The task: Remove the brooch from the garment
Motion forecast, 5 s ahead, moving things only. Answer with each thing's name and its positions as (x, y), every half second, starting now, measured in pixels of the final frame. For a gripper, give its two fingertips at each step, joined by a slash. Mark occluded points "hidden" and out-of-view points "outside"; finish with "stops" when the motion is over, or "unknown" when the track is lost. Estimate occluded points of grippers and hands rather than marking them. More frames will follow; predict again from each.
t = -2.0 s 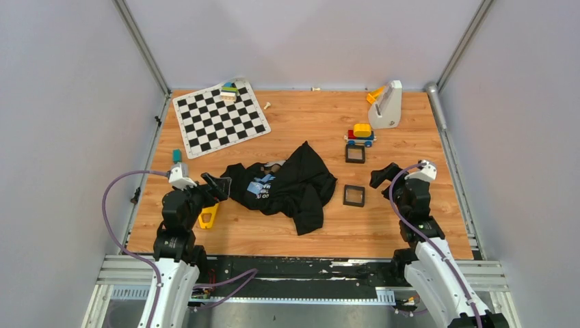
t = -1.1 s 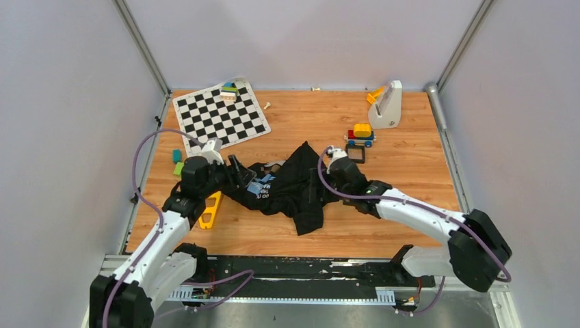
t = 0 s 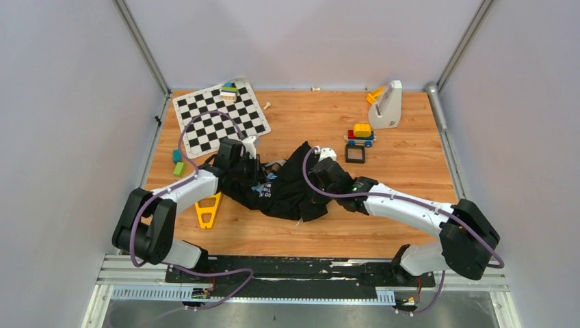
black printed T-shirt: (278, 185) (290, 169) (277, 178) (278, 184) stops
round white brooch: hidden hidden (265, 194) (260, 181) (259, 179) (263, 179) (271, 183) (271, 183) (269, 182) (270, 182) hidden
robot's left gripper: (268, 181)/(268, 181) (269, 131)/(269, 131) (259, 146)/(259, 146) (274, 155)/(282, 154) (248, 154)/(262, 154) (242, 175)/(252, 174) (257, 179)/(263, 179) (264, 184)/(272, 185) (265, 184)/(268, 184) (261, 179)/(267, 180) (265, 184)/(273, 185)
robot's right gripper: (310, 193)/(311, 192) (333, 154)/(334, 154) (324, 158)/(325, 158) (305, 169)/(323, 168) (275, 178)/(293, 172) (278, 175)/(279, 175) (281, 177)/(282, 177) (278, 180)/(278, 180) (276, 181)/(277, 181) stops

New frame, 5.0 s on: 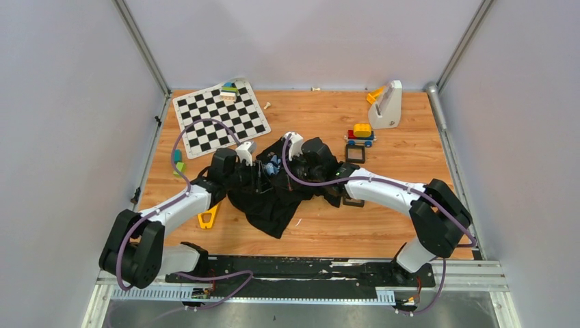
round white brooch: hidden hidden (256, 179) (251, 178) (260, 175) (265, 177) (264, 182) (260, 190) (260, 191) (257, 188) (257, 185)
robot's left gripper: (265, 184)/(273, 185) (265, 181)/(265, 181) (258, 182)/(258, 182) (252, 181)/(252, 181) (260, 178)/(260, 178) (268, 177)/(268, 177) (263, 182)/(263, 182) (260, 193)/(260, 193) (261, 193)/(261, 193) (257, 189)/(257, 189) (256, 185)/(256, 185)
robot's right gripper: (272, 182)/(273, 182) (271, 183)/(272, 183) (276, 181)/(277, 180) (279, 189)/(280, 188) (279, 196)/(285, 194) (277, 179)/(290, 175) (276, 180)/(287, 176) (271, 190)/(285, 185) (270, 192)/(284, 188) (273, 183)/(288, 179) (273, 182)/(289, 178)

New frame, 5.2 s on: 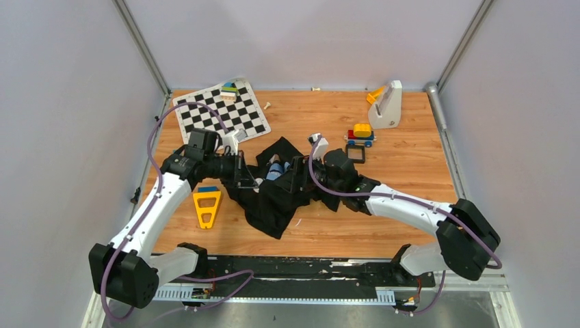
robot's right gripper: (275, 181)/(290, 177) (275, 184)/(289, 179) (272, 188)/(286, 184) (268, 190)/(280, 187) (268, 187)/(274, 186) (270, 186)/(276, 185) (268, 186)/(273, 185) stops

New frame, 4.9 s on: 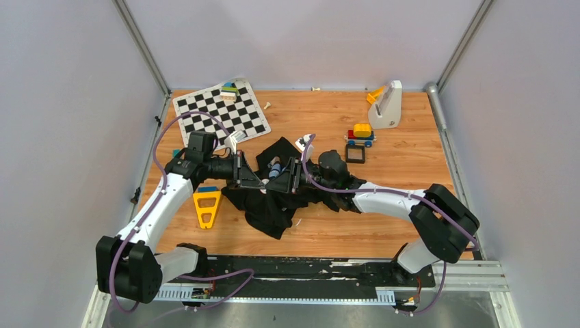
round white brooch: (264, 185) (263, 184) (256, 181) (250, 176) (239, 169) (236, 165) (248, 169) (253, 175) stops
robot's left gripper: (265, 187)/(265, 187) (263, 187)/(263, 187) (256, 181)/(256, 181) (250, 177)/(250, 177) (237, 171)/(237, 171) (234, 165)/(234, 165) (247, 169)/(247, 169) (251, 175)/(251, 175) stops
robot's right gripper: (265, 186)/(269, 185) (266, 186)/(271, 186) (267, 189)/(277, 187) (266, 192)/(276, 189) (266, 194)/(277, 191) (263, 192)/(273, 188) (263, 187)/(273, 183) (261, 178)/(269, 174) (258, 175)/(264, 173) stops

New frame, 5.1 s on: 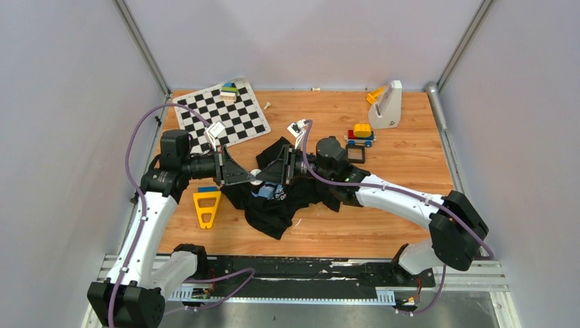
robot's right gripper: (257, 175)/(260, 174) (256, 175)/(258, 174) (255, 174)/(257, 174) (254, 173)/(256, 172) (255, 173)/(259, 173) (257, 172)/(262, 172) (258, 168)/(269, 171) (264, 163)/(281, 167) (262, 176)/(278, 172) (261, 180)/(274, 176) (258, 184)/(269, 182)

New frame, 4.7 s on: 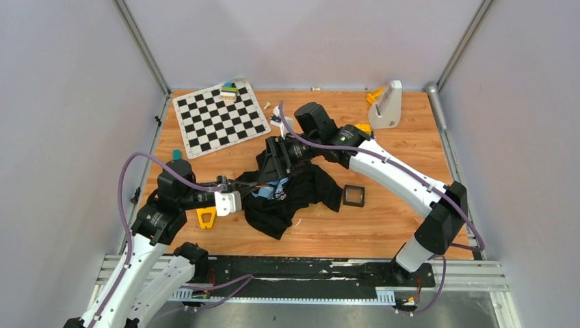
robot's left gripper: (259, 186)/(259, 186) (261, 186)/(261, 186) (261, 187)/(261, 187) (262, 189)/(262, 189) (262, 190)/(262, 190) (261, 175)/(263, 202) (246, 159)/(264, 178) (249, 176)/(268, 178) (262, 187)/(278, 191) (264, 189)/(279, 189) (249, 168)/(264, 166)
robot's right gripper: (260, 182)/(271, 179) (258, 186)/(270, 183) (258, 190)/(268, 186) (258, 191)/(266, 188) (259, 191)/(265, 189) (274, 183)/(282, 182) (301, 169)/(311, 168) (315, 171)/(326, 171) (321, 166)/(332, 167) (349, 174)/(360, 178) (319, 186)/(331, 188)

